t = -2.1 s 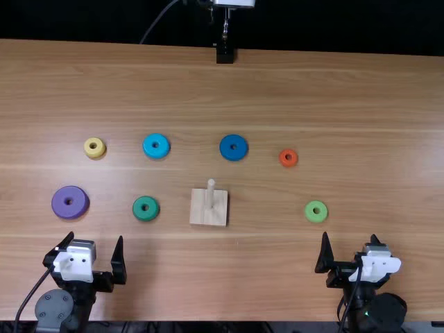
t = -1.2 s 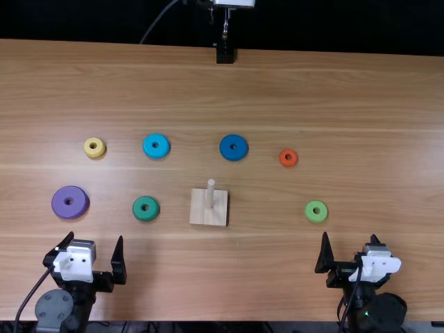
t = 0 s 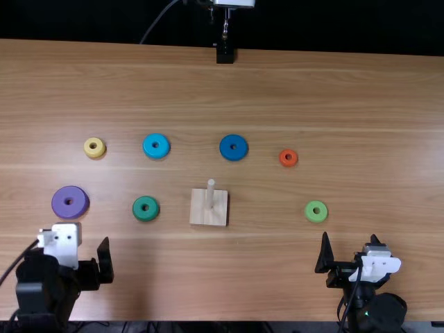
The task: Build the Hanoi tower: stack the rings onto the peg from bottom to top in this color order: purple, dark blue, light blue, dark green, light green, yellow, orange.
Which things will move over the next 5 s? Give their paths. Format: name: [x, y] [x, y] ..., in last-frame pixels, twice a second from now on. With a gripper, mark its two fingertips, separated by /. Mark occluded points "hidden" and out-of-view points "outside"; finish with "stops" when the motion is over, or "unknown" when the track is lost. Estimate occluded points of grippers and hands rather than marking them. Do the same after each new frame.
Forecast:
purple ring: [70, 202] [70, 202] [70, 202] [70, 202] [70, 202] [70, 202] [72, 196] [70, 193] [72, 194] [106, 185] [152, 178]
robot's left gripper: [56, 239]/[105, 237] [25, 205]/[77, 196] [26, 209]/[74, 202] [34, 196]/[79, 196] [40, 197]/[83, 198] [46, 202]/[88, 204] [52, 199]/[88, 201] [56, 193]/[91, 194] [42, 191]/[82, 193] [82, 175]/[122, 188] [133, 173]/[172, 190]

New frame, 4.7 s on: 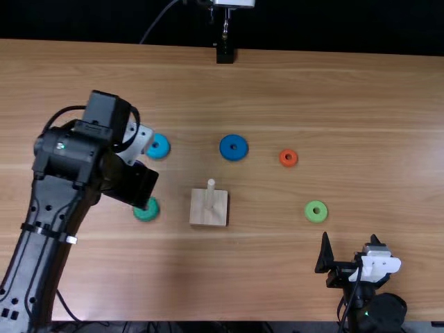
purple ring: [130, 178] [172, 177] [202, 178] [210, 180] [211, 184] [211, 185] [210, 197] [210, 206] stops
robot's left gripper: [107, 172]/[146, 187] [152, 169]/[190, 187] [182, 167]/[218, 186] [191, 171]/[226, 191] [194, 173]/[229, 193] [194, 173]/[229, 193] [195, 174]/[229, 194] [193, 173]/[231, 195] [192, 170]/[233, 194] [144, 128]/[194, 143] [73, 143]/[125, 146]

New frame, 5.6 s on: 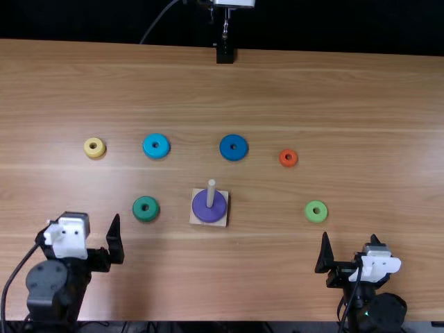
robot's left gripper: [68, 210]/[116, 213] [74, 232]/[119, 234] stops
robot's right gripper: [327, 232]/[373, 234] [327, 232]/[373, 234] [327, 232]/[373, 234] [327, 232]/[373, 234] [327, 232]/[373, 234] [327, 232]/[373, 234] [327, 232]/[373, 234] [332, 220]/[385, 216] [309, 191]/[359, 181] [251, 152]/[296, 136] [216, 135]/[256, 127]

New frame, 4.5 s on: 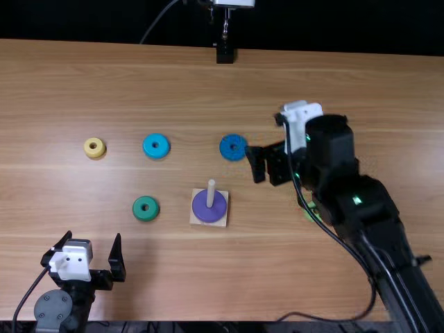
dark blue ring: [234, 147] [234, 147] [234, 147] [234, 147] [234, 147] [237, 147] [240, 150] [243, 157] [247, 156] [245, 158] [227, 171]
robot's right gripper: [247, 147]/[291, 132] [215, 136]/[255, 128] [210, 146]/[247, 140] [208, 147]/[244, 142] [210, 151]/[246, 145] [213, 146]/[249, 140] [226, 143]/[252, 139] [232, 158]/[259, 152] [227, 150]/[258, 141] [220, 157]/[252, 146] [206, 172]/[239, 158]

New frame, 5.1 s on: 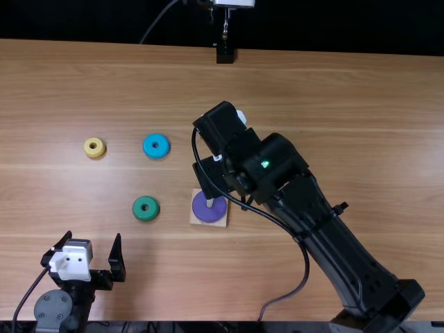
dark blue ring: [222, 175] [216, 178] [213, 181] [212, 182] [212, 182] [211, 183] [210, 184] [209, 198] [209, 204] stops
robot's right gripper: [203, 174]/[236, 159] [201, 176]/[233, 161] [193, 184]/[225, 168] [194, 187]/[226, 170] [194, 187]/[226, 171] [193, 188]/[224, 171] [194, 188]/[224, 172] [193, 187]/[230, 169] [184, 173]/[226, 153] [240, 128]/[288, 121] [322, 121]/[372, 124]

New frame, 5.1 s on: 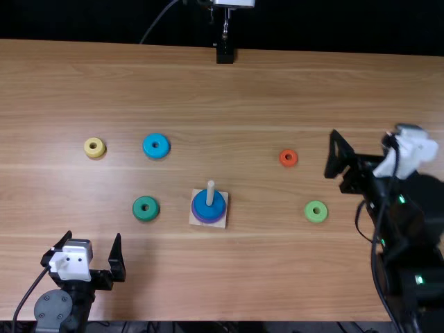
robot's left gripper: [71, 233]/[117, 235] [71, 233]/[117, 235] [71, 233]/[117, 235] [71, 233]/[117, 235] [71, 233]/[117, 235] [71, 233]/[117, 235] [71, 233]/[117, 235] [78, 229]/[125, 235] [63, 198]/[116, 204] [55, 182]/[112, 188] [32, 204]/[92, 207]
robot's right gripper: [334, 128]/[384, 132] [345, 202]/[398, 202] [325, 232]/[373, 231] [323, 233]/[369, 232] stops

